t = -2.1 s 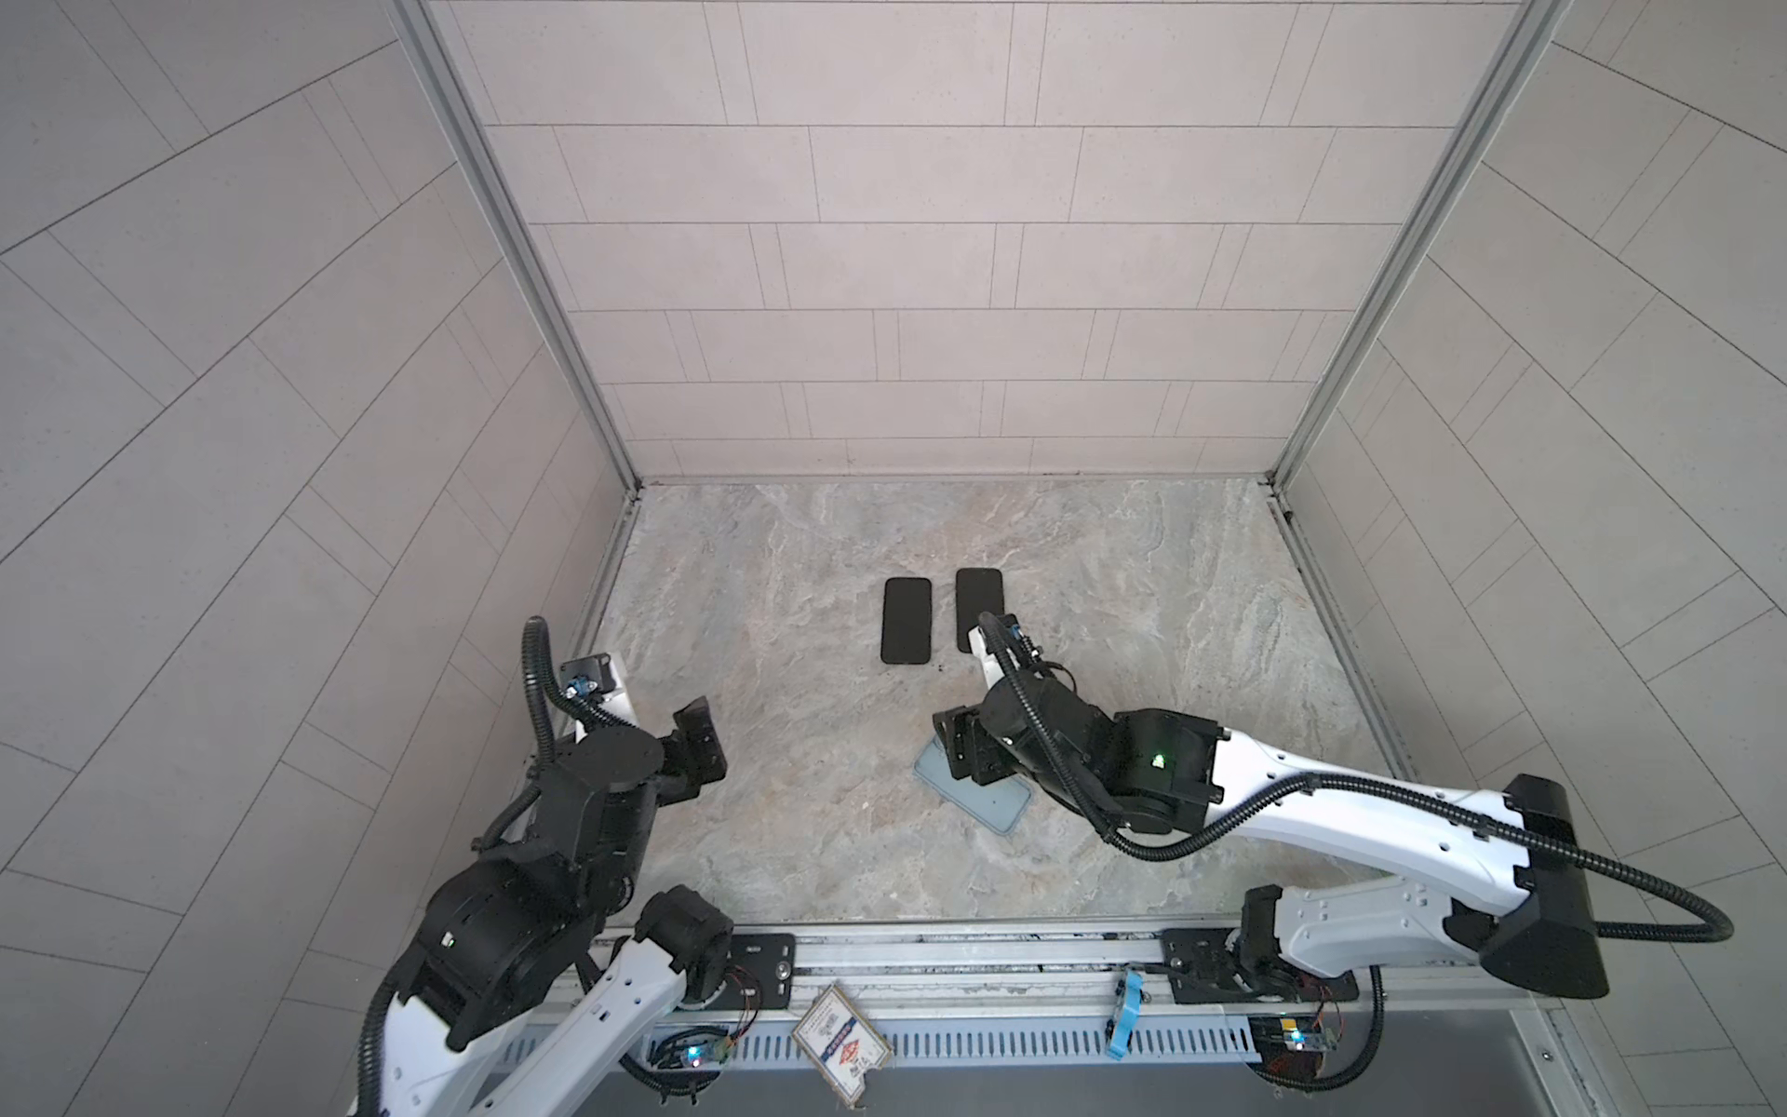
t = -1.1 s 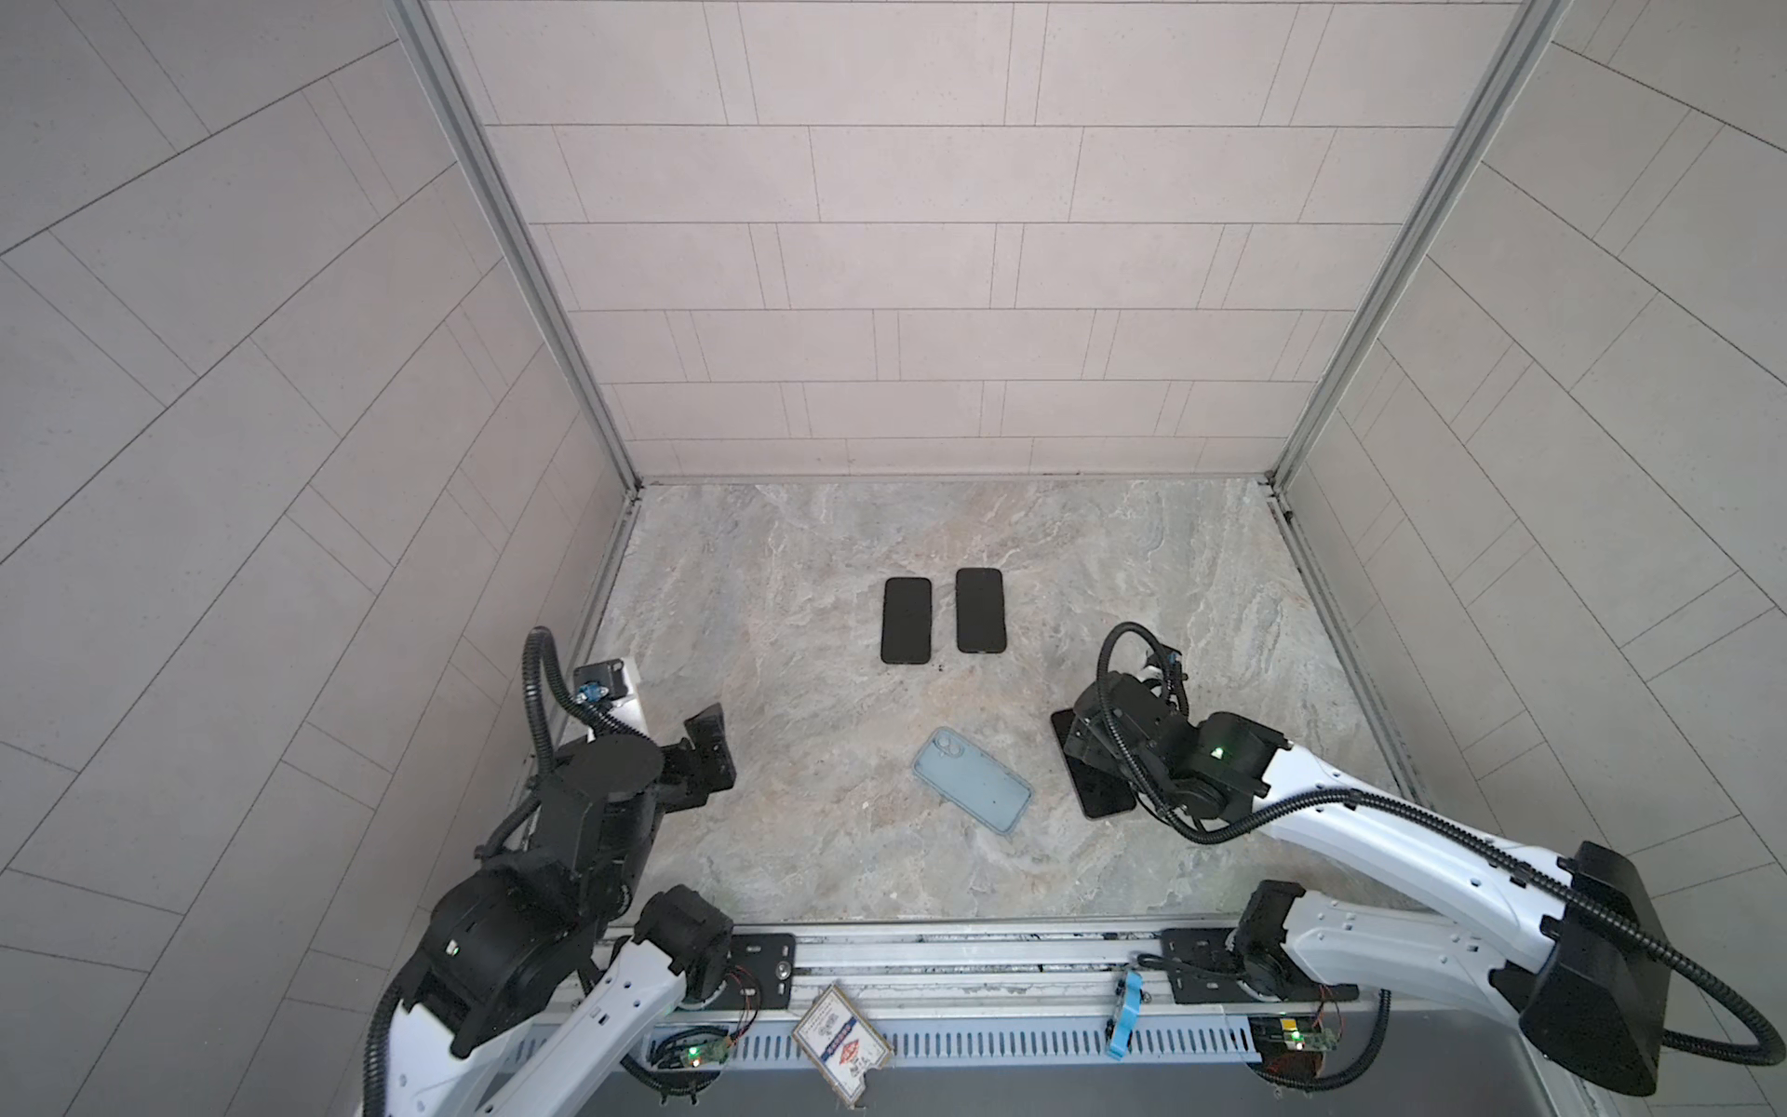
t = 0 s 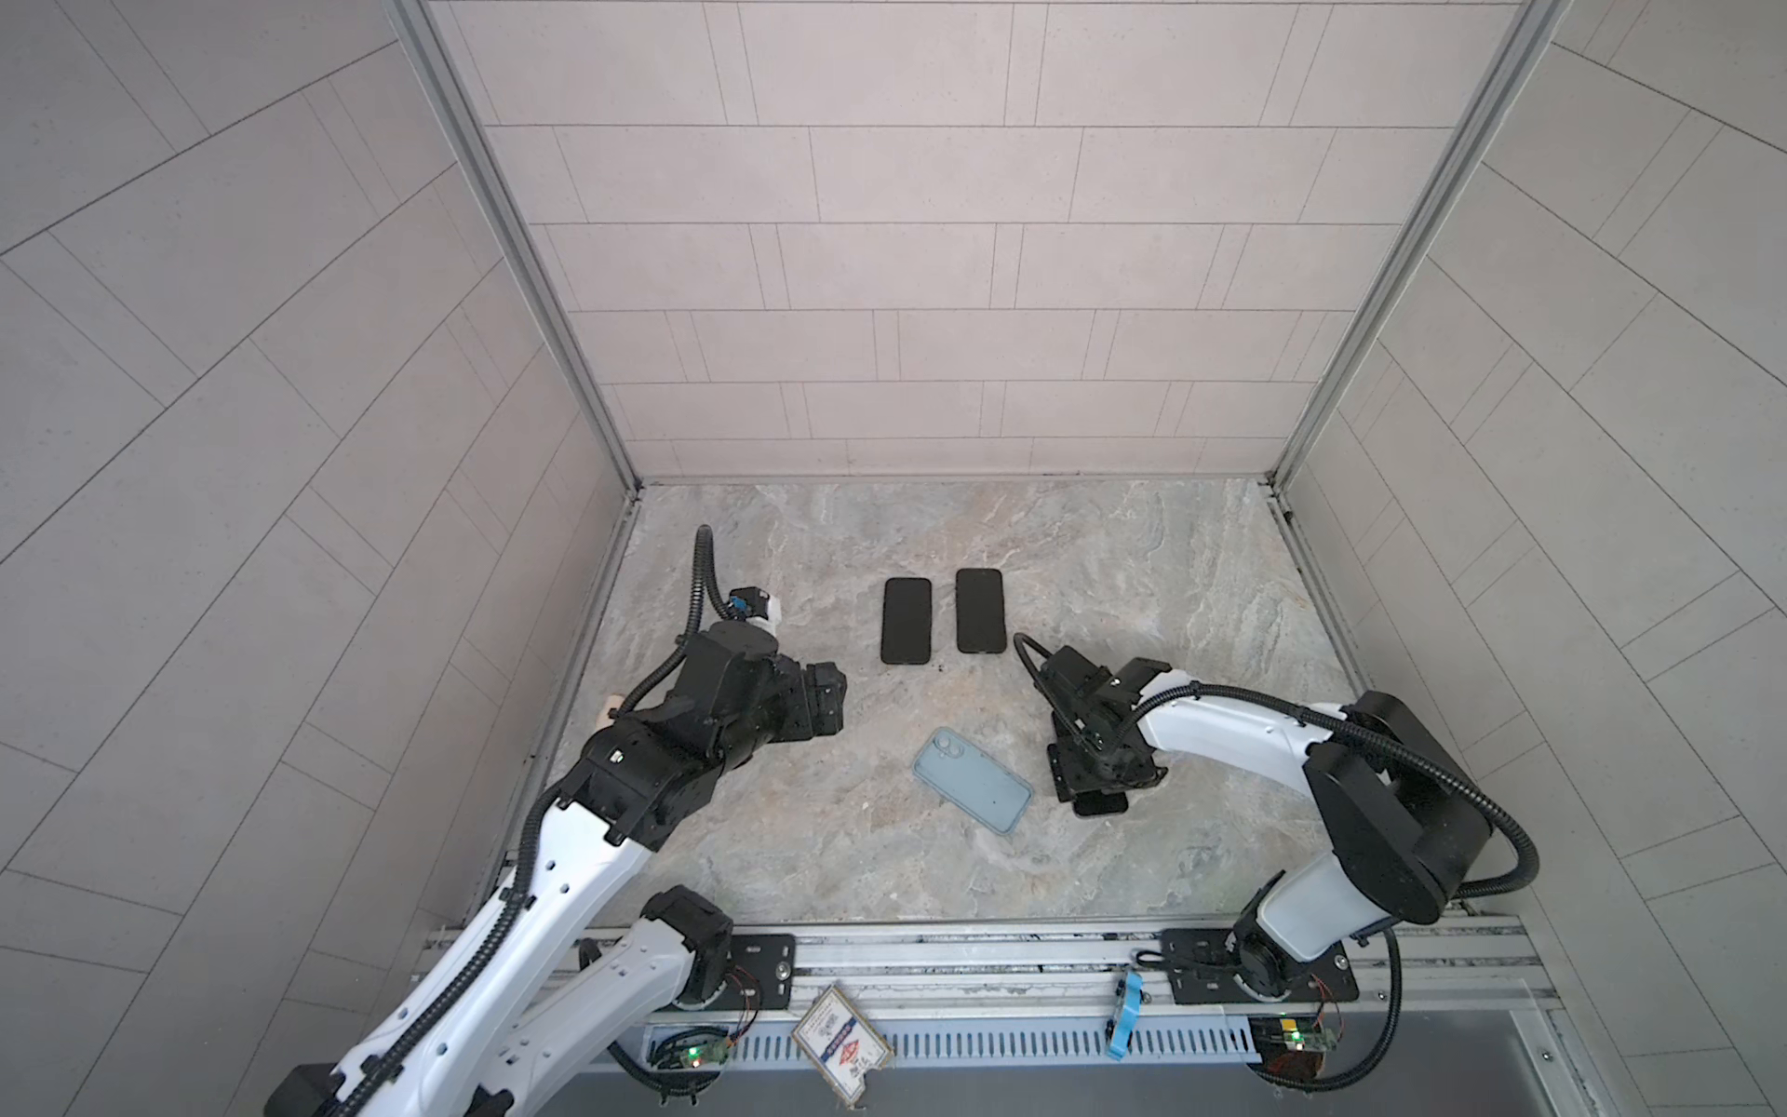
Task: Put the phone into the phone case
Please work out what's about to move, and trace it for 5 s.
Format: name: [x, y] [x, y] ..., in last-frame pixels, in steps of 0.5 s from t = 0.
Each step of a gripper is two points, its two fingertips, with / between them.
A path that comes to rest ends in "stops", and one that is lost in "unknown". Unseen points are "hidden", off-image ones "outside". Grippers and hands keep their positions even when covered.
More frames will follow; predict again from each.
black phone: [1089, 762] [1083, 760] [1078, 760] [1056, 761] [1039, 762] [1030, 745] [1007, 703] [1000, 673] [994, 643] [994, 627] [1022, 626]
left gripper: [840, 673]/[840, 723] [846, 667]/[846, 718] [927, 709]/[919, 734] [974, 706]/[962, 733] [1011, 704]/[998, 731] [997, 690]/[987, 711] [961, 652]/[958, 671] [948, 629]/[945, 646] [935, 607]/[932, 621] stops
right gripper: [1058, 785]/[1122, 776] [1058, 785]/[1120, 774] [1064, 804]/[1111, 787] [1047, 812]/[1090, 792] [1033, 818]/[1072, 796] [1045, 788]/[1083, 793] [1066, 724]/[1100, 779] [1049, 698]/[1074, 739] [1032, 672]/[1047, 698] [1032, 652]/[1043, 672] [1064, 651]/[1076, 671]

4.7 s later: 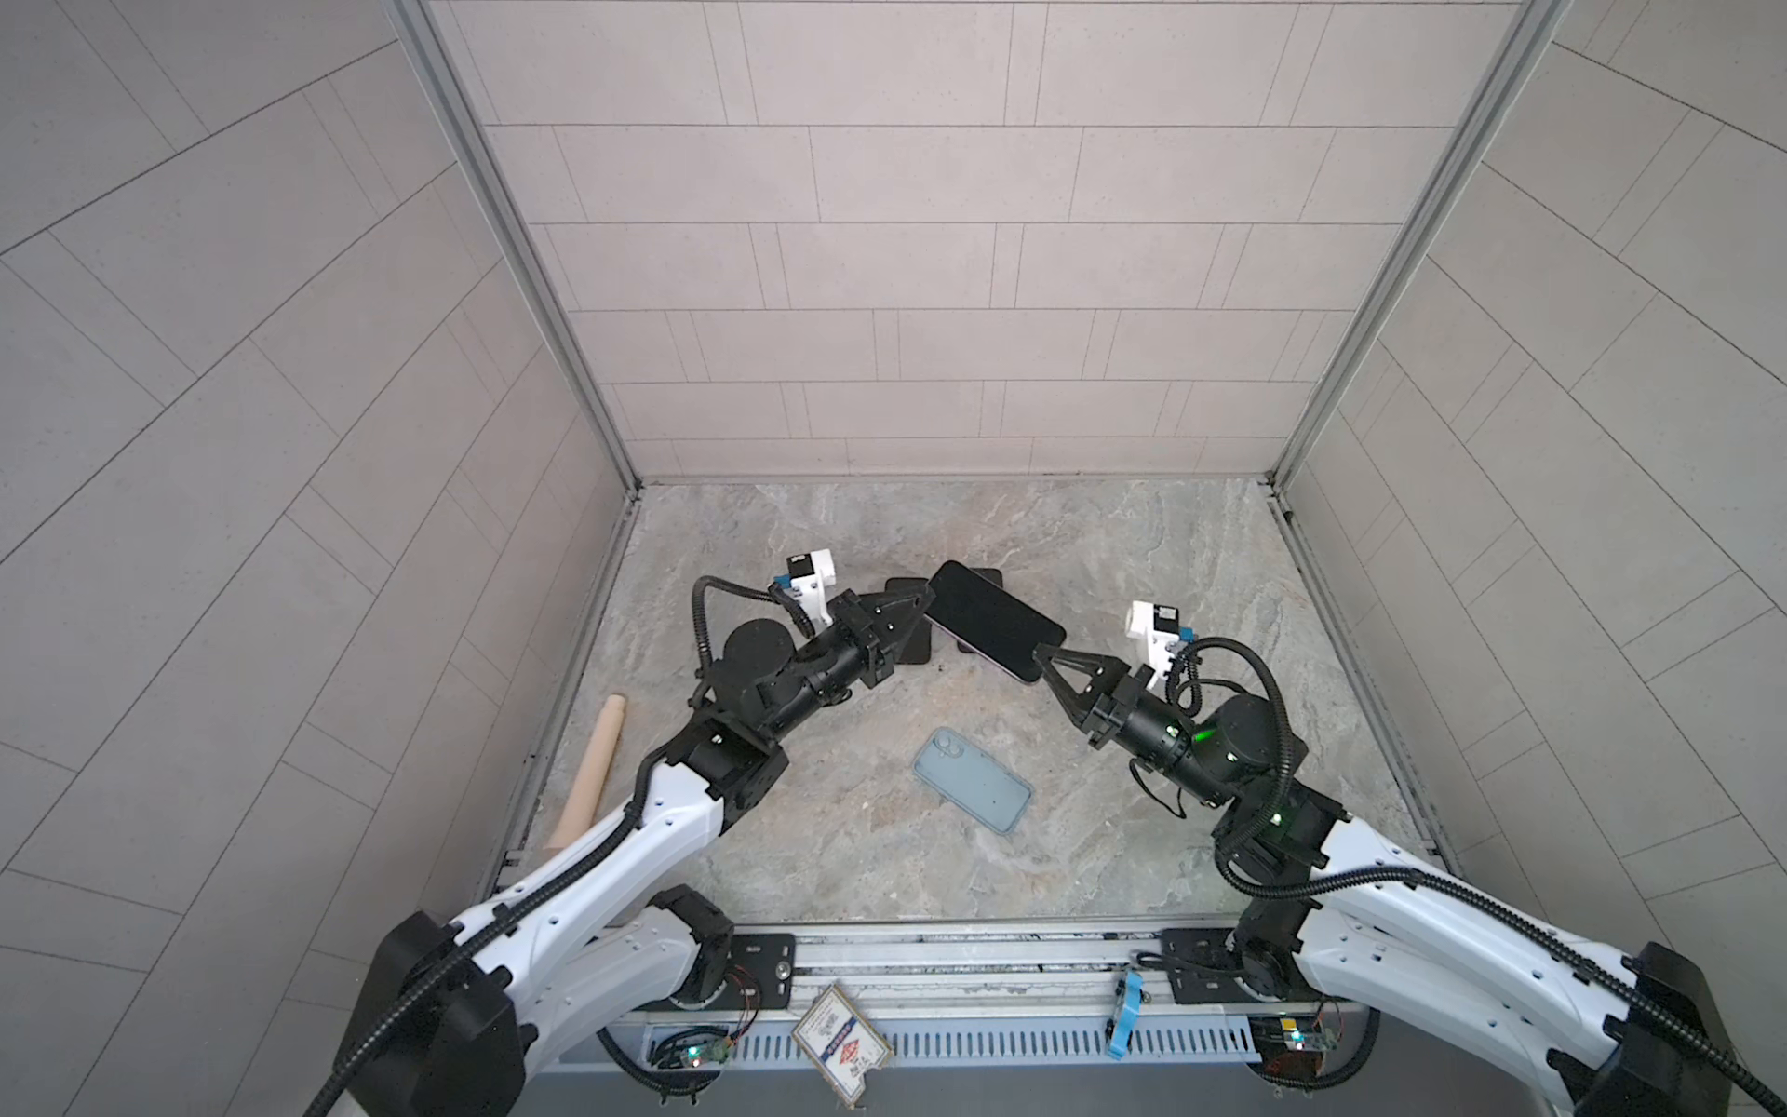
black phone: [997, 623] [1039, 628] [1075, 681] [1097, 720] [1100, 723] [1090, 727] [1048, 741] [1010, 755] [997, 759] [988, 757] [982, 752]
left gripper: [933, 589]/[927, 606] [941, 600]/[933, 623] [934, 689]/[926, 708] [935, 743]/[927, 762] [947, 734]/[938, 751] [948, 744]/[938, 761] [949, 743]/[940, 760] [936, 723]/[928, 743] stops
right gripper: [1036, 648]/[1047, 667] [1083, 653]/[1095, 673] [1116, 697]/[1117, 717] [1136, 732]/[1131, 751] [1142, 734]/[1134, 754] [1134, 740]/[1126, 758] [1096, 748]/[1091, 765] [1061, 753]/[1058, 770] [1045, 751]/[1045, 769] [1033, 746]/[1036, 765] [1022, 741]/[1025, 758]

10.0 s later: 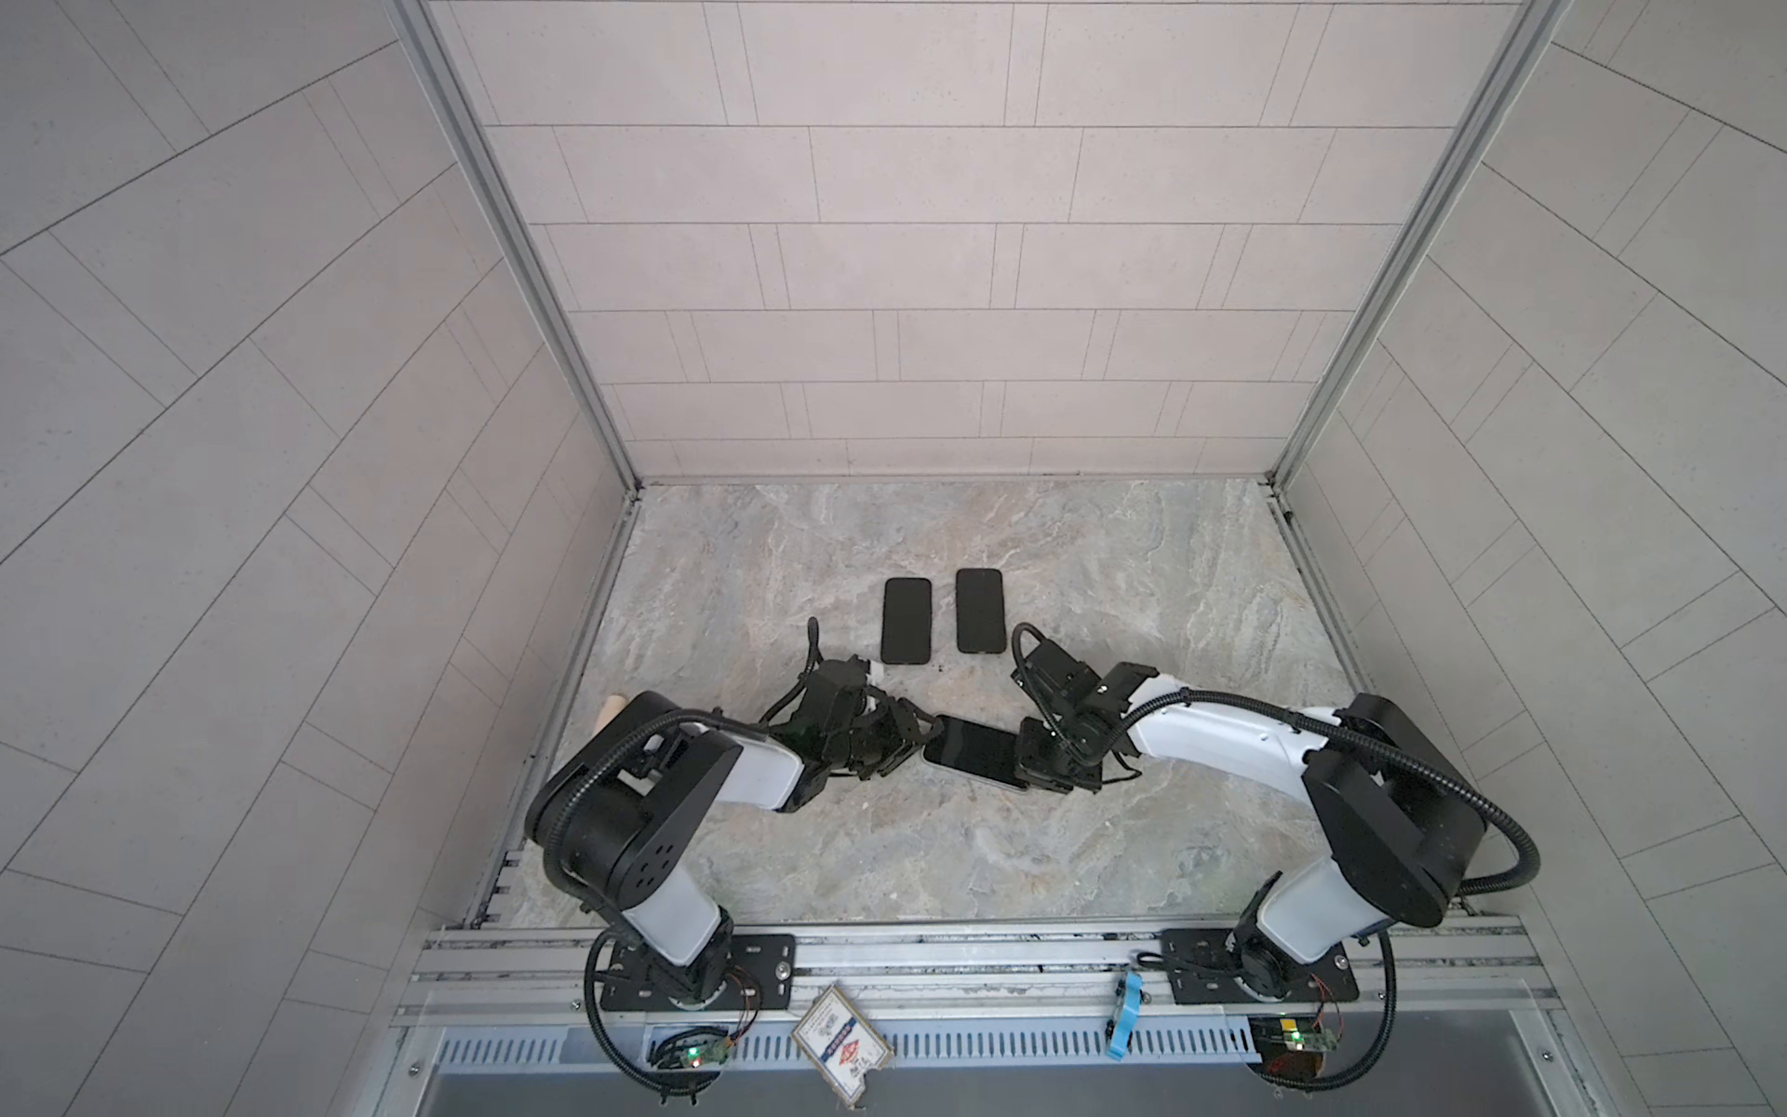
black phone: [980, 751] [977, 748] [974, 748] [974, 757] [974, 757] [974, 757] [972, 795] stops
light blue phone case: [980, 754] [977, 751] [974, 751] [974, 760] [974, 760] [974, 760] [972, 798] stops
left gripper: [938, 726]/[924, 743] [938, 723]/[924, 740] [938, 726]/[924, 743] [927, 753]/[916, 773] [920, 780]/[909, 803] [913, 807]/[902, 832] [895, 813]/[886, 837] [902, 808]/[894, 828] [919, 789]/[910, 809] stops
right gripper: [1028, 729]/[1016, 782] [1025, 729]/[1011, 779] [1022, 729]/[1011, 782] [1013, 721]/[1011, 763] [1006, 706]/[1007, 742] [1000, 690]/[1002, 720] [1021, 748]/[1027, 786] [1046, 784]/[1052, 822] [1038, 797]/[1045, 833] [1026, 796]/[1034, 832] [1017, 794]/[1026, 830]

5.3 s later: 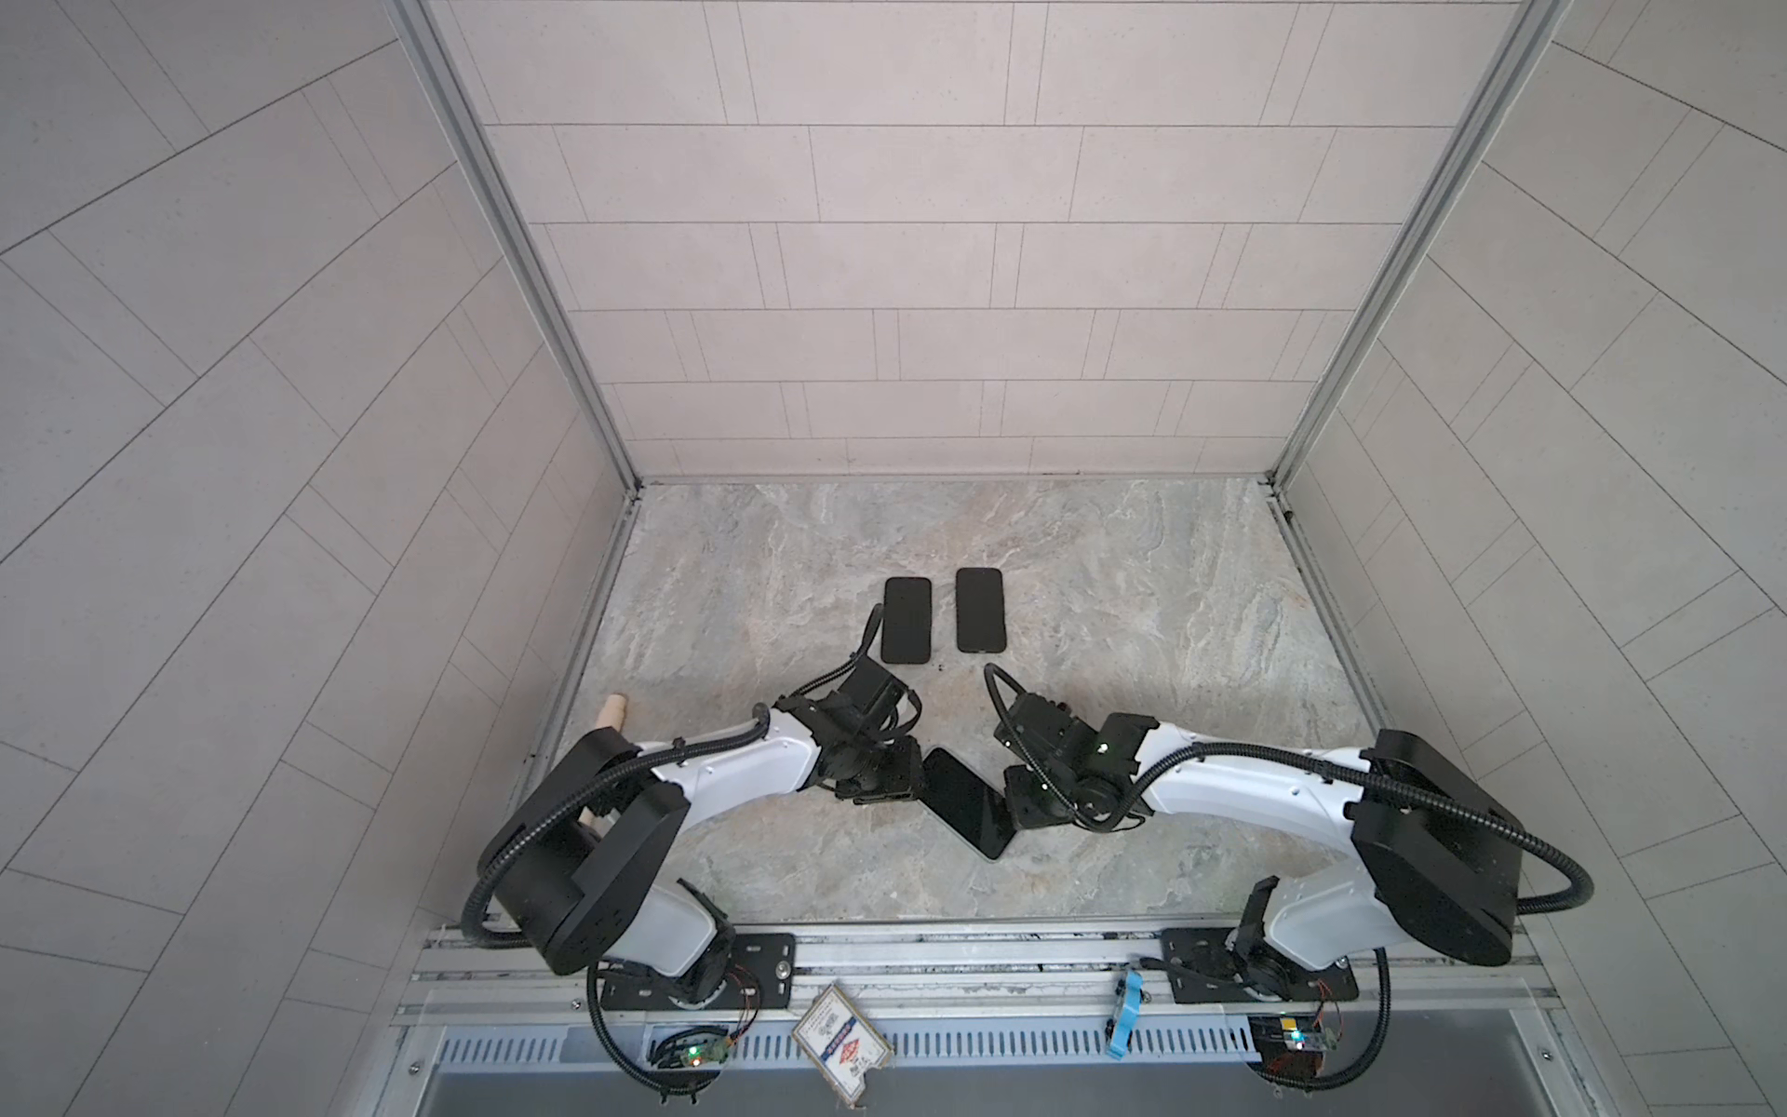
right gripper: [1005, 790]/[1016, 827] [997, 793]/[1011, 829] [992, 790]/[1005, 827] [980, 777]/[991, 813] [977, 776]/[989, 811] [996, 794]/[1010, 830] [993, 799]/[1009, 835] [986, 796]/[1002, 832] [978, 792]/[993, 826] [969, 787]/[983, 821] [939, 780]/[960, 806]

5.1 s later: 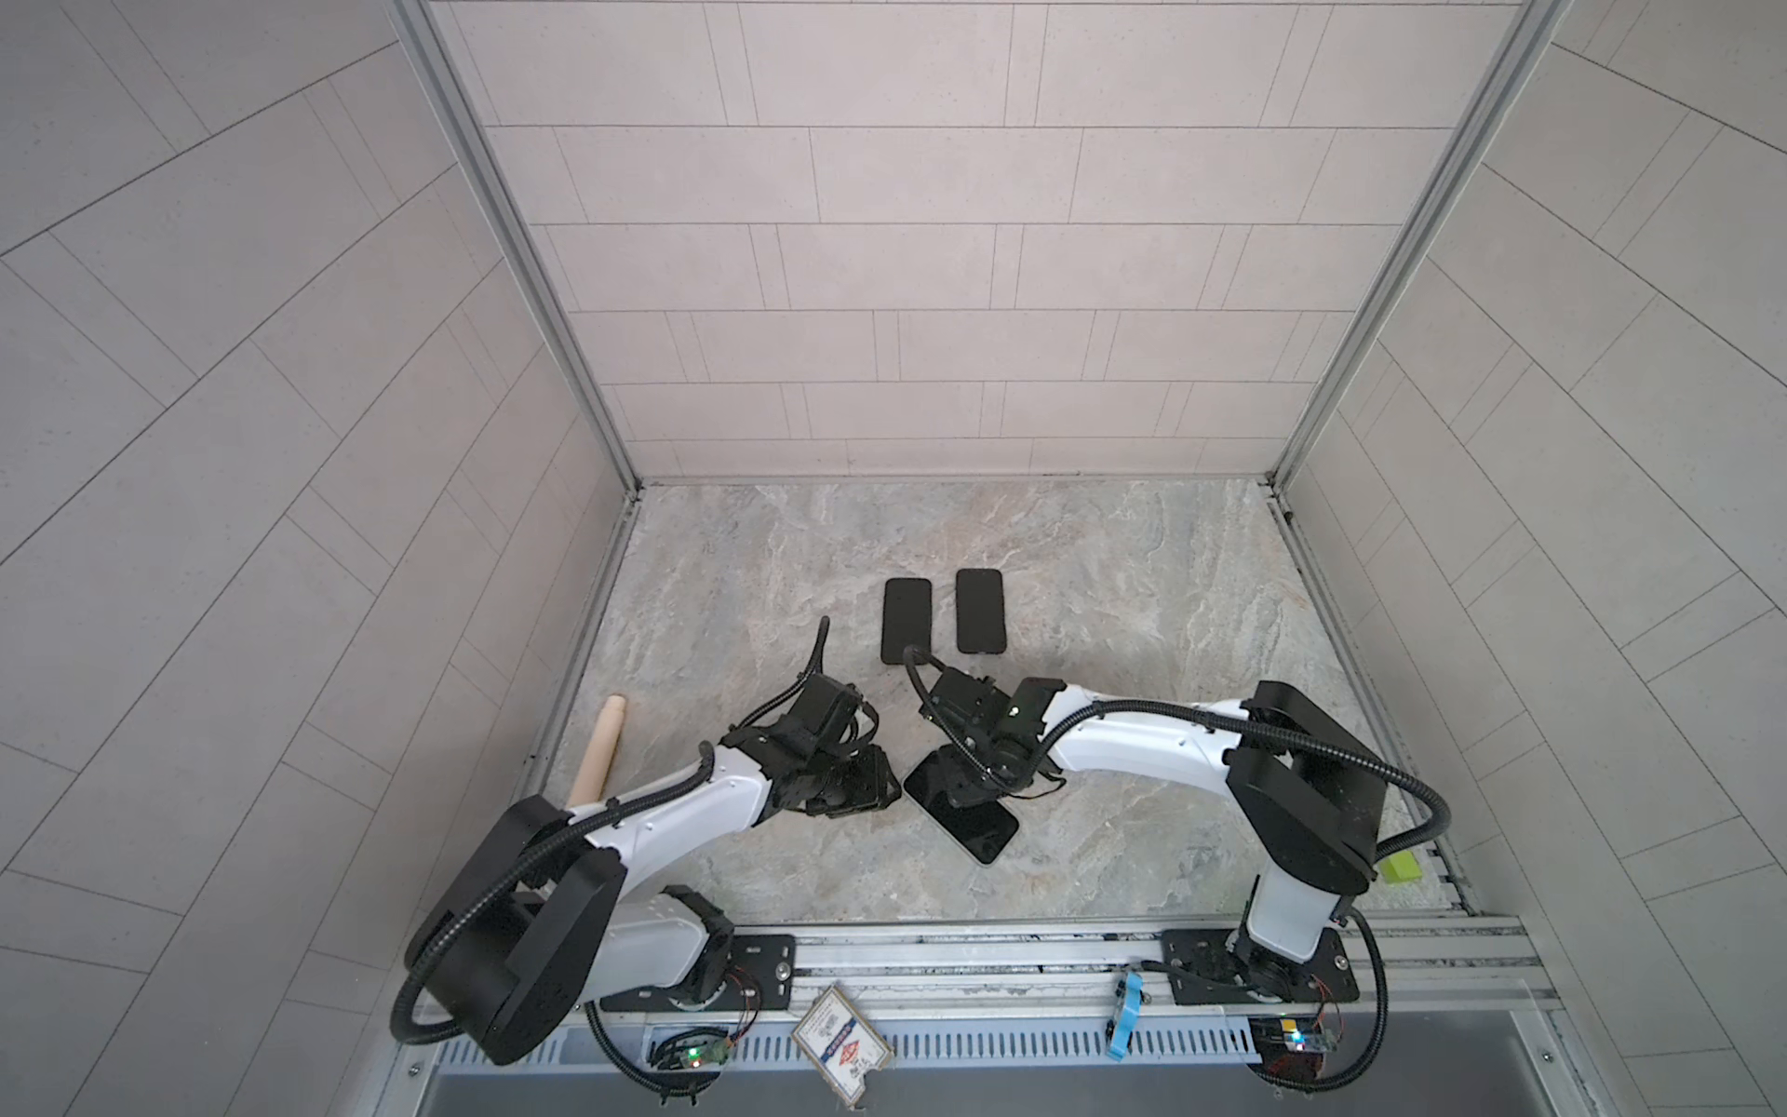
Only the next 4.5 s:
black phone: [961, 807] [961, 807] [961, 807] [961, 807] [961, 807] [961, 807] [963, 804] [976, 790] [1040, 667] [1051, 621]
light blue phone case: [961, 810] [961, 810] [961, 810] [961, 810] [961, 810] [961, 809] [963, 807] [976, 793] [1040, 670] [1051, 624]
right gripper: [933, 779]/[955, 804] [916, 765]/[935, 799] [931, 810]/[965, 800] [946, 853]/[993, 808] [958, 859]/[1001, 818] [964, 857]/[1004, 819] [953, 856]/[1000, 809] [967, 833]/[1010, 793] [1022, 694]/[1071, 678] [1022, 637]/[1092, 629]

